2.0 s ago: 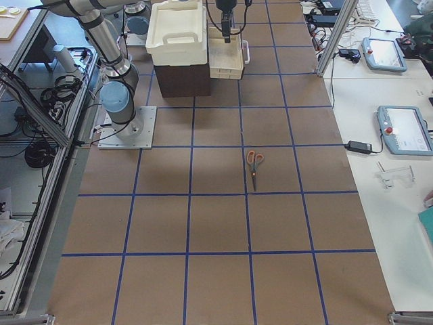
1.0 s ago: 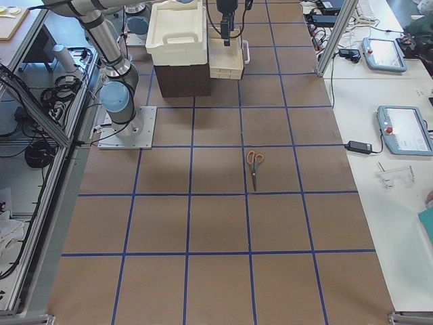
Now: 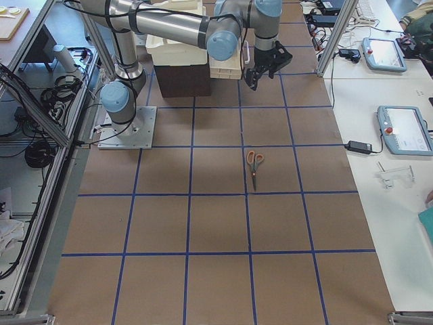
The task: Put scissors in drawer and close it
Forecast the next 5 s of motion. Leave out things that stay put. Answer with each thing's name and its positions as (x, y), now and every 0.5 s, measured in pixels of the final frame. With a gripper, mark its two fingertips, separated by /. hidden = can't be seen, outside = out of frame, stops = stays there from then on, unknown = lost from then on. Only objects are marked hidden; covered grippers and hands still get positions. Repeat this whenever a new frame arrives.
orange-handled scissors: (254, 167) (254, 167) (254, 167) (254, 167) (254, 167) (254, 167) (254, 167) (255, 163) (259, 154) (262, 145) (260, 122)
robot's right gripper: (270, 77)/(255, 88) (275, 108)/(255, 113) (270, 143)/(252, 143) (262, 161)/(245, 160) (262, 169)/(247, 167) (259, 170)/(244, 169) (261, 171)/(246, 170) (259, 169)/(251, 169) (260, 167)/(253, 167) (265, 152)/(258, 153) (264, 122)/(258, 123)

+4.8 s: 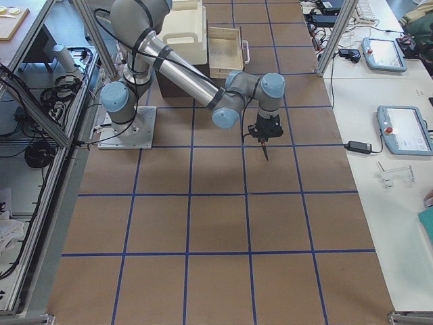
orange-handled scissors: (263, 140) (256, 103) (248, 71) (240, 57) (232, 43) (229, 45) (226, 48) (224, 49) stops
robot's right gripper: (266, 138)/(259, 139) (261, 103)/(254, 103) (251, 68)/(245, 68) (242, 46)/(236, 47) (235, 43)/(230, 43) (232, 46)/(227, 46) (229, 49)/(224, 49) (227, 50)/(221, 50) (225, 52)/(220, 51) stops

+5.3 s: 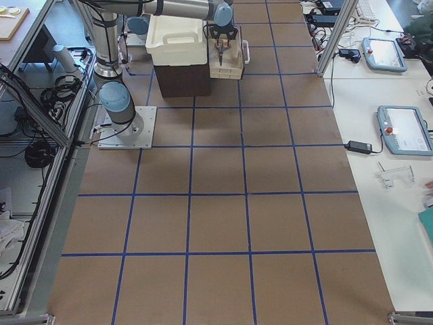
robot's left gripper: outside outside outside outside outside outside outside/(246, 3) (256, 6)/(257, 15) (261, 20)/(262, 29) (260, 33)/(263, 43) (256, 41)/(261, 50)
robot's right gripper: (228, 45)/(219, 45) (237, 35)/(228, 36) (247, 37)/(237, 39) (251, 44)/(239, 48) (253, 46)/(240, 52) (255, 49)/(243, 58) (248, 44)/(237, 57) (244, 39)/(239, 53) (245, 39)/(243, 53) stops

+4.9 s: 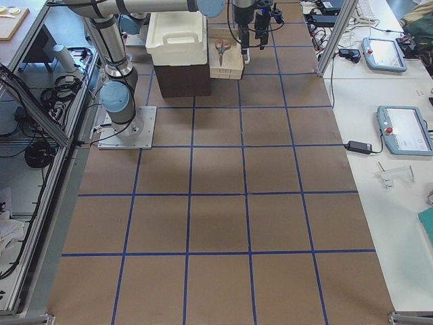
orange-handled scissors: (221, 50) (221, 50) (221, 50) (219, 50) (217, 50) (215, 49) (211, 49) (208, 49) hidden hidden hidden
wooden drawer with white handle: (226, 53) (226, 53) (225, 53) (224, 52) (222, 52) (219, 51) (216, 51) (213, 51) (210, 51) (207, 51) (204, 51)
robot's left gripper: (257, 40)/(262, 50) (252, 42)/(257, 52) (247, 41)/(252, 52) (244, 42)/(248, 52) (241, 41)/(246, 52) (237, 39)/(242, 50) (232, 39)/(236, 50) (228, 39)/(233, 50) (224, 39)/(229, 51) (221, 40)/(226, 53) (219, 41)/(224, 53)

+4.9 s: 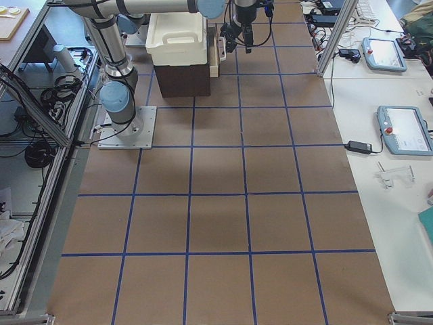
wooden drawer with white handle: (204, 51) (204, 51) (204, 51) (202, 51) (200, 51) (198, 51) stops
robot's left gripper: (220, 41)/(224, 53) (221, 40)/(225, 52) (225, 39)/(229, 51) (221, 41)/(225, 53) (217, 39)/(221, 52) (214, 39)/(217, 52) (213, 39)/(216, 52) (213, 38)/(217, 51) (212, 38)/(216, 51) (211, 39)/(215, 52) (215, 37)/(219, 50)

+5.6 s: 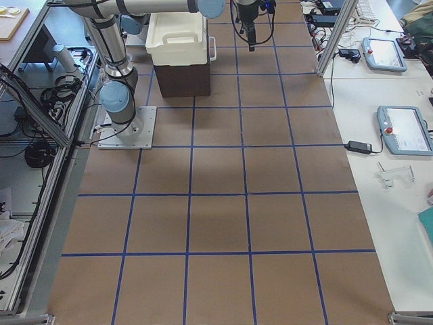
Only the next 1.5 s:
robot's left gripper: (237, 24)/(241, 34) outside/(250, 7) outside outside

